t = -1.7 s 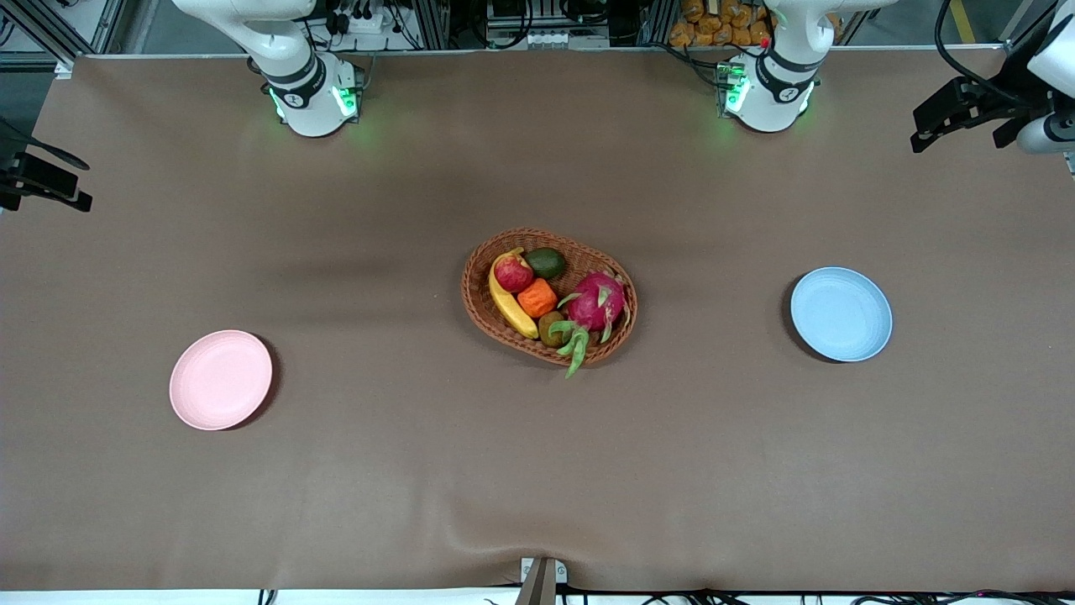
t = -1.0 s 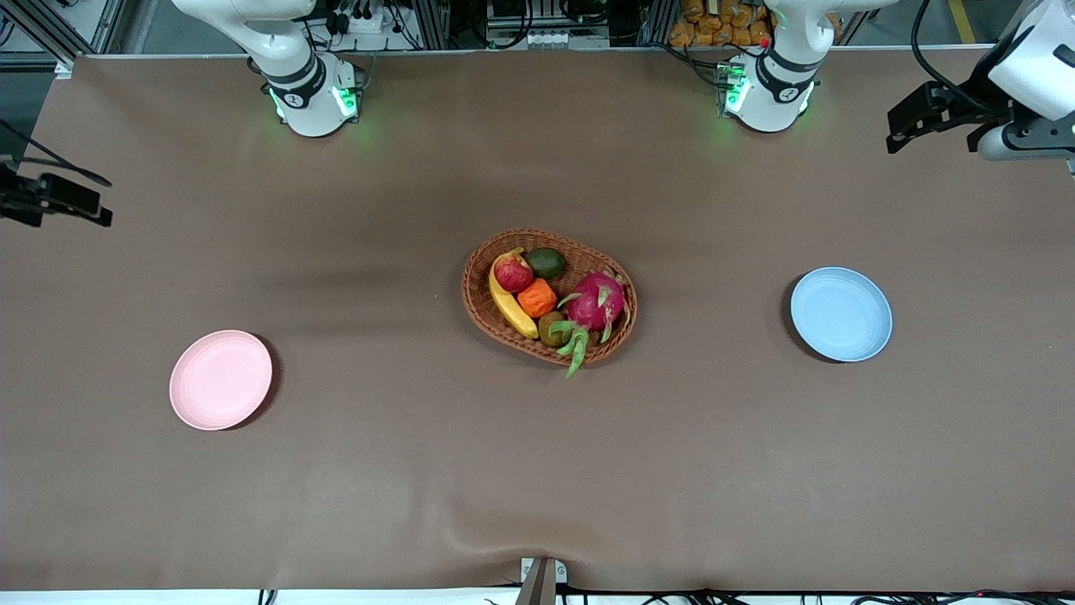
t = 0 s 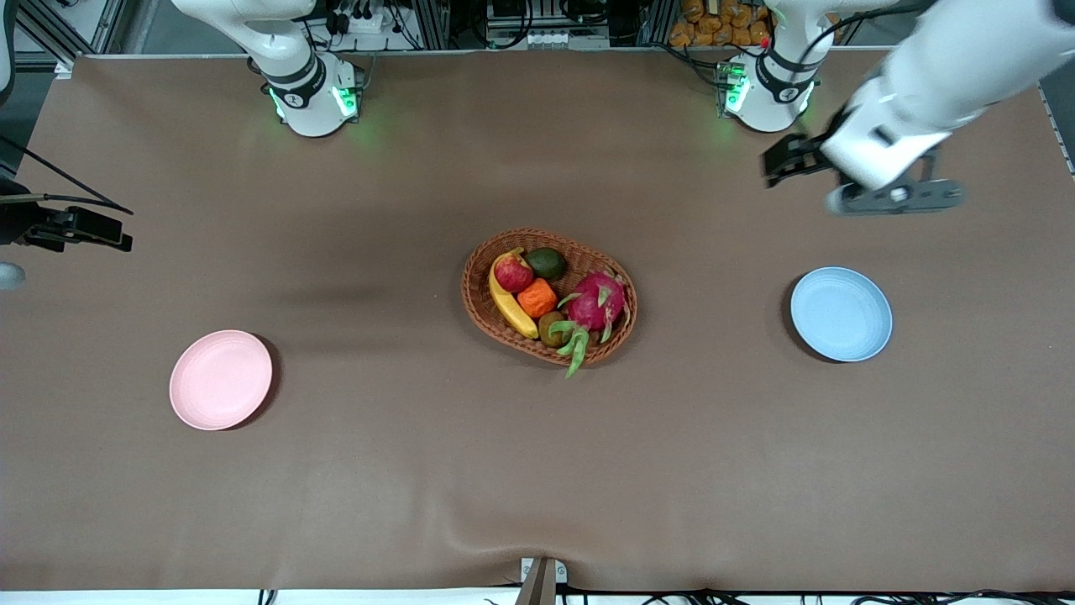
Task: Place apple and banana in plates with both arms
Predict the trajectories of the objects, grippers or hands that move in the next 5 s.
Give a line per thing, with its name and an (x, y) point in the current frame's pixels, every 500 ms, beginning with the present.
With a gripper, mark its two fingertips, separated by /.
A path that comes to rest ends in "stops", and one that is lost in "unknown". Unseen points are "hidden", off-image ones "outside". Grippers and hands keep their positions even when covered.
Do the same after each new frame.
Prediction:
red apple: (514, 272) (514, 272) (514, 272) (514, 272) (514, 272) hidden hidden hidden (522, 276) (599, 288) (717, 299)
robot's left gripper: (766, 183)/(832, 180) (658, 213)/(714, 193) (588, 238)/(634, 211) (519, 257)/(558, 227) (499, 280)/(533, 249) (497, 286)/(529, 256) (492, 285)/(524, 256) (496, 280)/(518, 261) (499, 282)/(521, 261) (579, 288)/(609, 268) (691, 296)/(729, 282)
robot's right gripper: (65, 245)/(127, 245) (67, 245)/(128, 245) (69, 245)/(130, 245) (72, 246)/(133, 245) (74, 246)/(135, 245) (77, 246)/(137, 245) (77, 247)/(138, 246) (77, 247)/(138, 246) (78, 247)/(138, 247) (84, 248)/(144, 247) (162, 279)/(217, 272)

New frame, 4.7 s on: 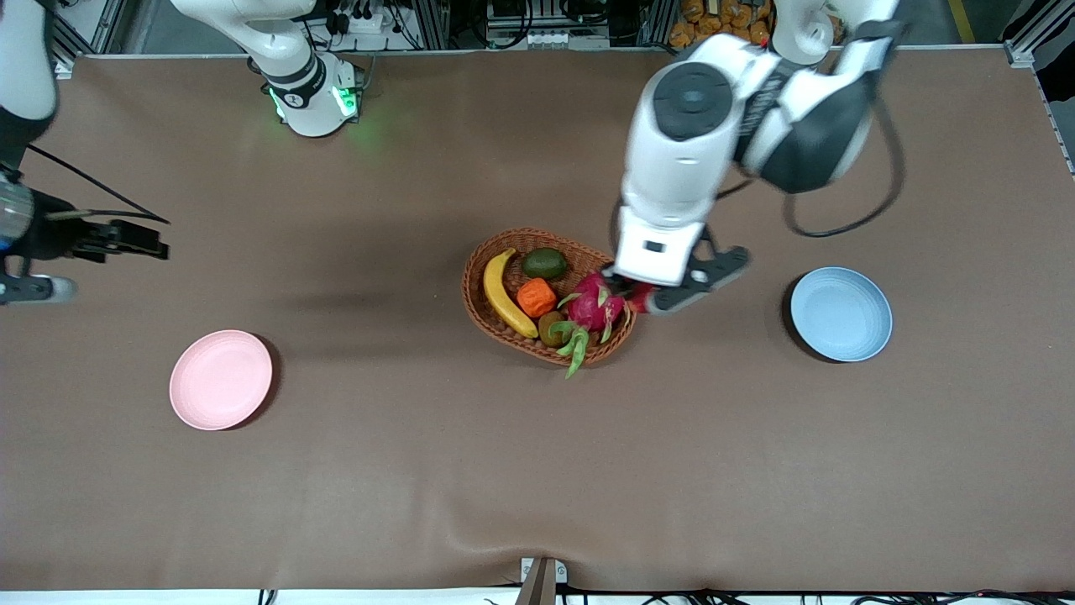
red apple: (640, 294) (764, 300) (857, 297) (898, 303) (896, 315) (879, 317) (863, 317) (856, 320) (854, 335) (840, 337) (832, 334)
robot's left gripper: (626, 294)/(660, 276) (739, 294)/(779, 284) (840, 295)/(880, 288) (886, 308)/(921, 303) (888, 317)/(919, 314) (872, 319)/(898, 318) (849, 313)/(874, 311) (839, 313)/(874, 311) (829, 288)/(871, 280) (759, 267)/(806, 248) (727, 249)/(781, 228)
robot's right gripper: (108, 256)/(166, 253) (187, 291)/(242, 281) (266, 312)/(317, 297) (364, 313)/(412, 296) (430, 306)/(477, 293) (469, 293)/(515, 288) (464, 294)/(509, 291) (470, 295)/(511, 292) (470, 298)/(508, 297) (476, 292)/(513, 292) (487, 286)/(525, 286)

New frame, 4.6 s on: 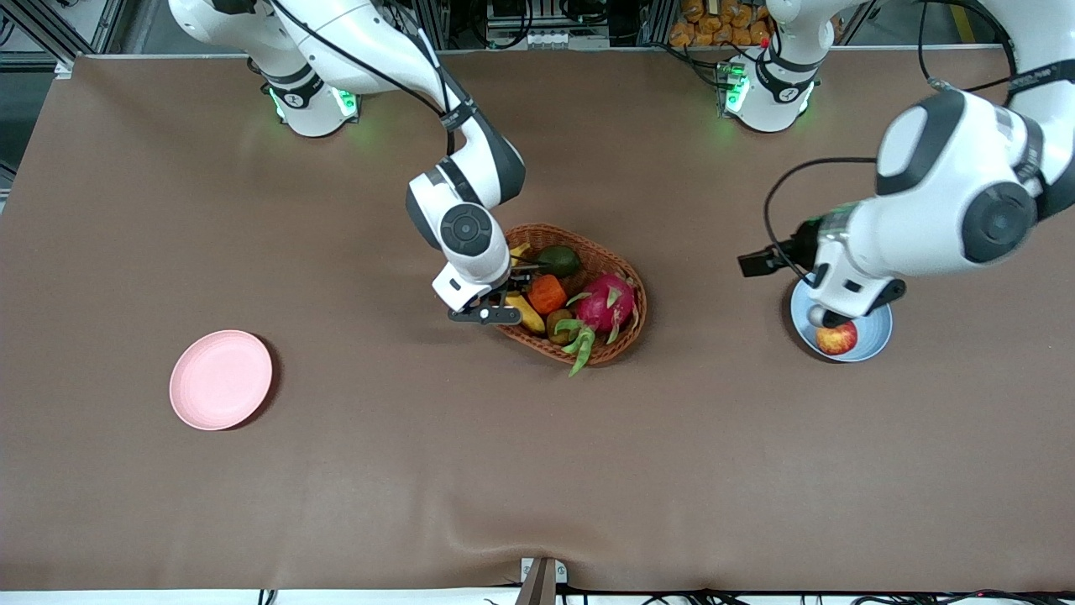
yellow banana: (516, 292) (519, 292) (522, 292) (523, 293) (525, 294) (526, 294) (527, 294) (529, 294) (481, 317) (421, 344) (324, 353)
robot's left gripper: (743, 263)/(791, 241) (729, 244)/(785, 223) (790, 256)/(847, 231) (828, 262)/(891, 242) (878, 247)/(949, 231) (916, 217)/(987, 202) (919, 184)/(991, 166) (921, 168)/(991, 152) (922, 176)/(992, 160) stops
robot's right gripper: (480, 290)/(516, 290) (488, 284)/(526, 284) (499, 270)/(536, 272) (497, 278)/(532, 281) (506, 278)/(540, 281) (506, 280)/(535, 282) (509, 280)/(528, 282) (513, 277)/(532, 279) (470, 297)/(491, 297) (402, 328)/(423, 327) (311, 337)/(332, 337)

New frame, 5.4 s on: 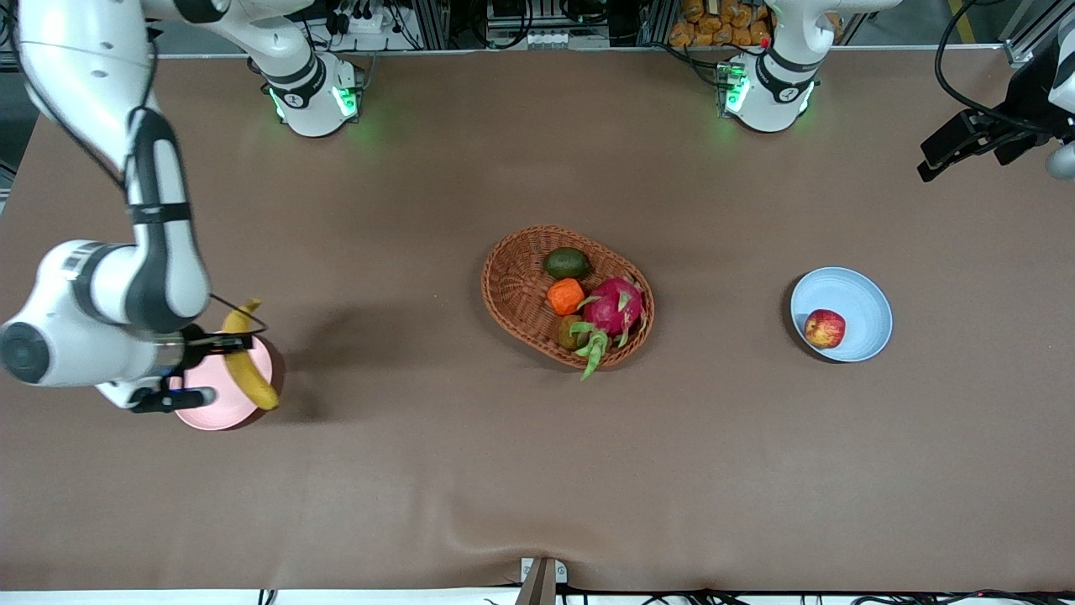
yellow banana: (245, 360) (219, 367) (239, 374) (226, 380) (212, 385) stops
robot's left gripper: (925, 176)/(995, 159) (913, 172)/(985, 158) (901, 170)/(973, 158) (898, 173)/(970, 161) (889, 173)/(962, 162) (888, 174)/(960, 163) (888, 174)/(960, 163) (889, 174)/(961, 163) (890, 175)/(963, 163) (892, 176)/(964, 164) (898, 181)/(969, 167)
robot's right gripper: (231, 344)/(250, 342) (203, 356)/(221, 352) (187, 365)/(227, 354) (165, 369)/(210, 353) (111, 316)/(164, 298) (94, 256)/(156, 244) (44, 204)/(112, 202) (31, 181)/(102, 185) (32, 183)/(103, 187) (36, 193)/(108, 195) (39, 203)/(111, 202)

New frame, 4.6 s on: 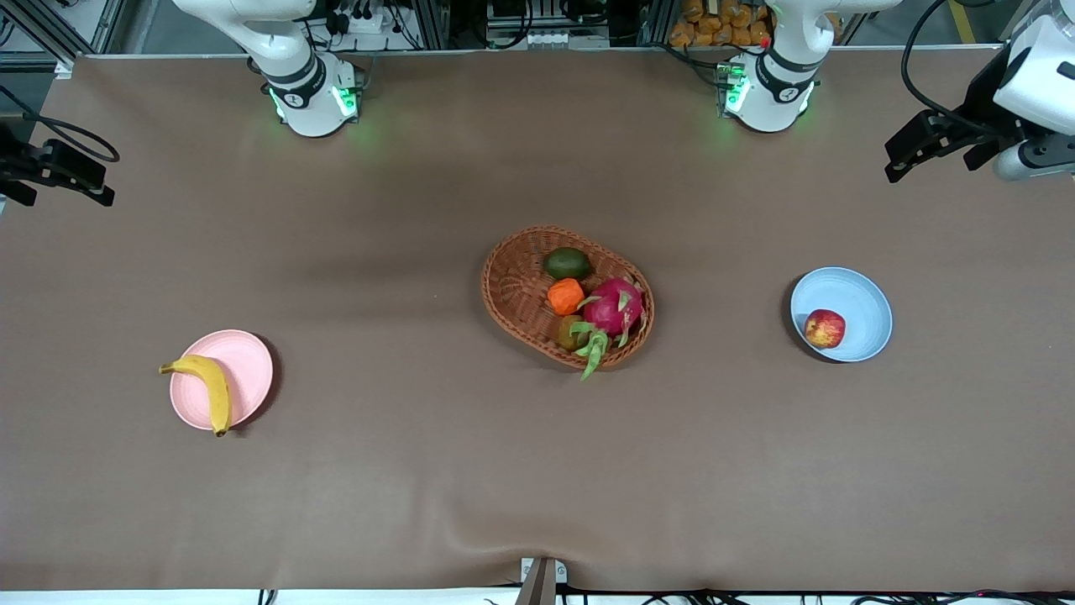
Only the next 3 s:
robot's left gripper: (892, 177)/(964, 165) (899, 181)/(970, 167) (910, 179)/(981, 167) (916, 178)/(988, 166) (918, 180)/(991, 170) (905, 235)/(971, 227) (916, 251)/(983, 243)
robot's right gripper: (37, 199)/(109, 199) (38, 203)/(110, 202) (36, 203)/(109, 202) (29, 202)/(101, 201) (29, 201)/(101, 200) (31, 201)/(103, 200) (59, 212)/(128, 208)

